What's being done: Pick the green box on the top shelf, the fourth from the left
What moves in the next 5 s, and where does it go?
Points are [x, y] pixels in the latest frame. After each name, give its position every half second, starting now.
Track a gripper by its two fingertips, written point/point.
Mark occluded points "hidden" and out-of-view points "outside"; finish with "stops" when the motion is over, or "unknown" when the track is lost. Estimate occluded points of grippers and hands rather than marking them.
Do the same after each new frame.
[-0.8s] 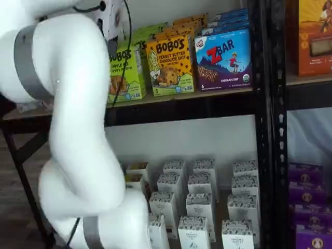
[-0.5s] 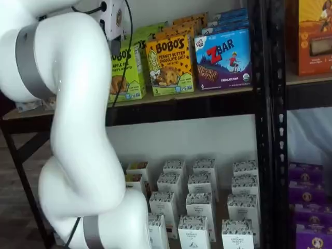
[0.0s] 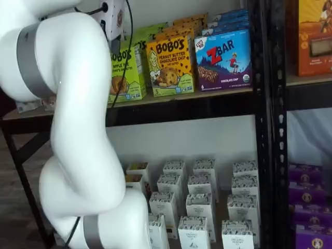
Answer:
robot gripper: [116, 54]/[109, 52] [119, 49]/[111, 49] [121, 43]/[113, 45] [123, 42]/[115, 44] [125, 43]/[116, 46] [125, 47]/[118, 48] [124, 52]/[120, 50] [122, 57]/[121, 52] [123, 61]/[124, 53] [124, 64]/[125, 55] [125, 67]/[126, 58]

